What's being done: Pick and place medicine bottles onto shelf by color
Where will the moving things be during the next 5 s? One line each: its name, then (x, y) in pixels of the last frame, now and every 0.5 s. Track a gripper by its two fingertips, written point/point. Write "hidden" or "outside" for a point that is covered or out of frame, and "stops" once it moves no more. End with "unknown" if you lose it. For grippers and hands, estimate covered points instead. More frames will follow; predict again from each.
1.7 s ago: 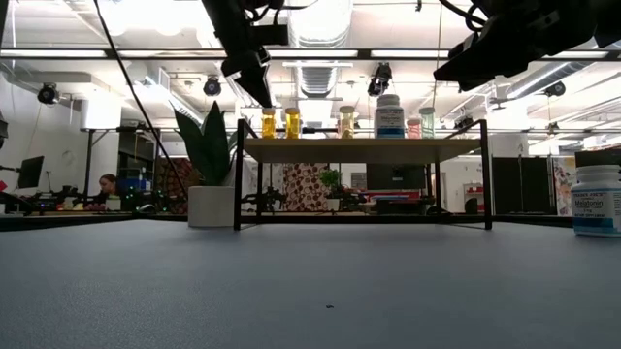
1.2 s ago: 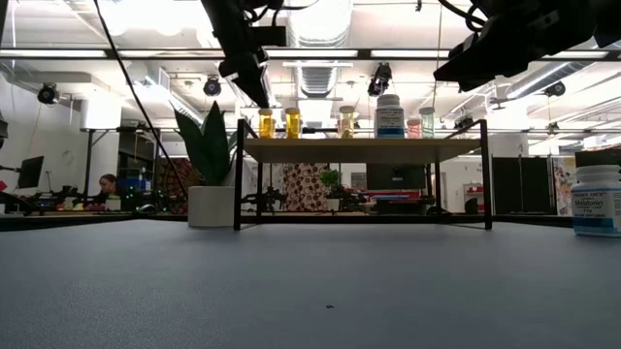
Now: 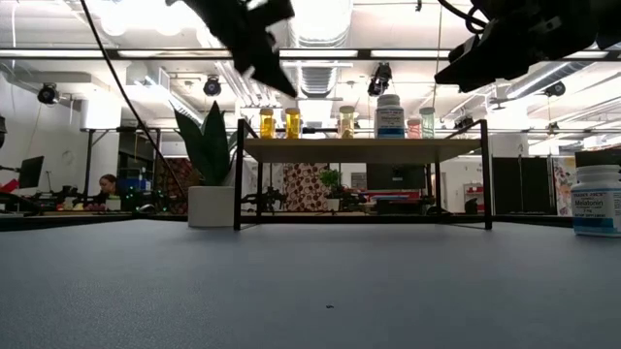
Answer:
robot's left gripper: (295, 92)/(295, 92) (289, 100)/(289, 101) (284, 36)/(284, 37) (253, 33)/(253, 33) (244, 37)/(244, 38) (243, 40)/(243, 41) (243, 40)/(243, 41) (243, 40)/(243, 41) (243, 40)/(243, 41) (244, 36)/(243, 36) (246, 36)/(246, 36)
robot's right gripper: (438, 78)/(438, 78) (439, 79)/(438, 79) (416, 52)/(415, 52) (346, 44)/(346, 44) (298, 78)/(298, 78) (291, 96)/(291, 96) (291, 105)/(291, 105) (292, 107)/(292, 107) (293, 102)/(293, 102) (304, 76)/(304, 76) (353, 65)/(353, 65)

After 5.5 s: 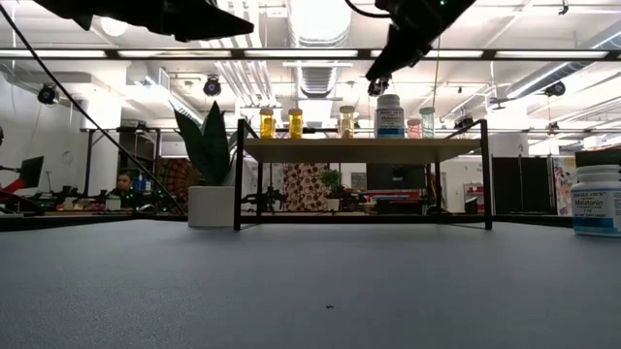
robot's left gripper: (251, 27)/(251, 27) (250, 33)/(250, 33) (237, 51)/(237, 51) (210, 58)/(209, 58) (197, 52)/(197, 51) (207, 29)/(206, 28) (211, 18)/(211, 17) stops
robot's right gripper: (366, 78)/(366, 78) (401, 53)/(401, 53) (468, 6)/(468, 7) (504, 8)/(504, 8) (515, 4)/(515, 4) (506, 46)/(506, 46) (580, 143)/(580, 143) (585, 147)/(599, 152) (583, 160)/(615, 164) (574, 165)/(607, 165) (571, 173)/(600, 169)

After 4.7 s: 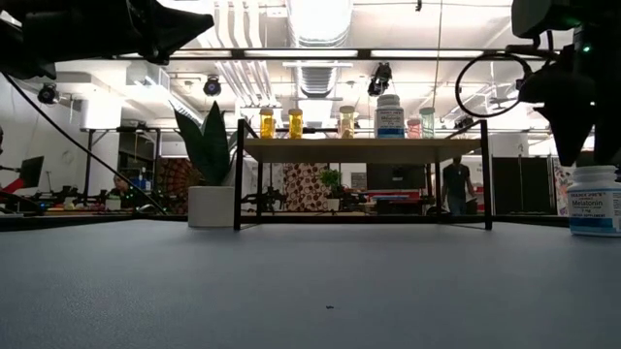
white melatonin bottle with blue label: (596, 202) (586, 200) (558, 194) (489, 172) (443, 151) (440, 145) (375, 73) (364, 53) (368, 74) (373, 102) (374, 115)
robot's left gripper: (211, 19)/(211, 18) (211, 18)/(211, 17) outside outside outside outside (292, 38)/(292, 33) (270, 47)/(269, 47) stops
robot's right gripper: (569, 165)/(601, 164) (578, 185)/(603, 177) (554, 180)/(564, 178) (483, 154)/(477, 157) (447, 131)/(439, 134) (446, 126)/(437, 131) (386, 56)/(381, 68) (363, 35)/(360, 40) (370, 55)/(368, 56) (373, 91)/(369, 92) (373, 104)/(368, 105)

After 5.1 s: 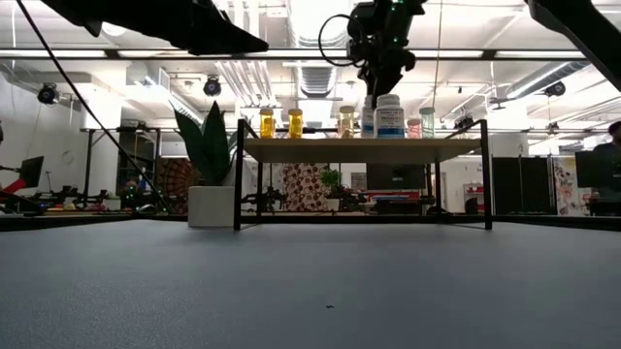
white melatonin bottle with blue label: (375, 116) (377, 124) (377, 124) (377, 124) (374, 127) (374, 127) (374, 127) (379, 127) stops
robot's left gripper: (266, 45)/(264, 46) (265, 49)/(263, 50) (265, 50)/(262, 51) (264, 53)/(261, 55) (263, 52)/(261, 54) (263, 53)/(261, 54) (263, 52)/(261, 54) (263, 52)/(261, 54) (263, 54)/(261, 56) stops
robot's right gripper: (374, 106)/(369, 107) (375, 115)/(371, 117) (376, 117)/(371, 119) (375, 117)/(370, 119) (373, 117)/(367, 119) (375, 106)/(368, 109) (371, 98)/(371, 99) (372, 109)/(372, 109) (377, 107)/(377, 107) (388, 95)/(388, 95) (385, 102)/(385, 102)

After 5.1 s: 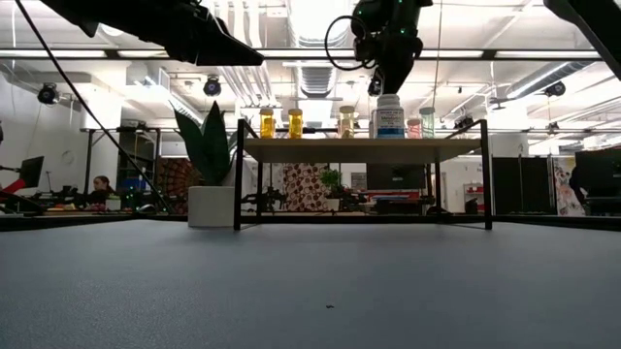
robot's left gripper: (262, 58)/(260, 60) (262, 58)/(260, 60) (262, 58)/(260, 60) (261, 58)/(259, 61) (261, 59)/(259, 61) (257, 49)/(255, 49) (196, 26)/(192, 23) (178, 33)/(177, 33) (164, 41)/(164, 41) (154, 41)/(153, 40) (170, 72)/(170, 72)
robot's right gripper: (386, 105)/(386, 105) (390, 114)/(390, 114) (396, 108)/(396, 108) (393, 112)/(393, 112) (391, 111)/(391, 111) (384, 70)/(384, 70) (434, 14)/(434, 14) (467, 36)/(467, 36) (494, 27)/(494, 27) (512, 29)/(512, 29) (518, 84)/(518, 84)

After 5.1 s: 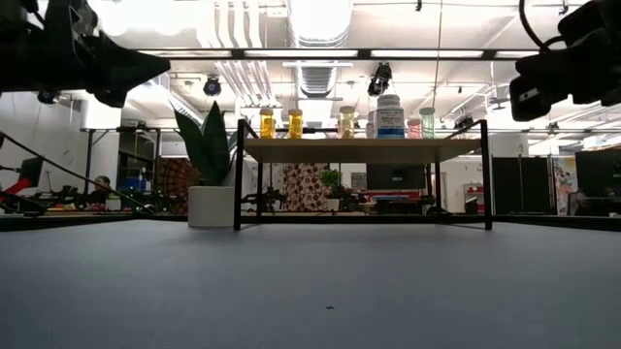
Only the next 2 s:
robot's left gripper: (170, 74)/(170, 74) (173, 85)/(173, 85) (175, 95)/(175, 95) (176, 105)/(176, 105) (177, 121)/(177, 121)

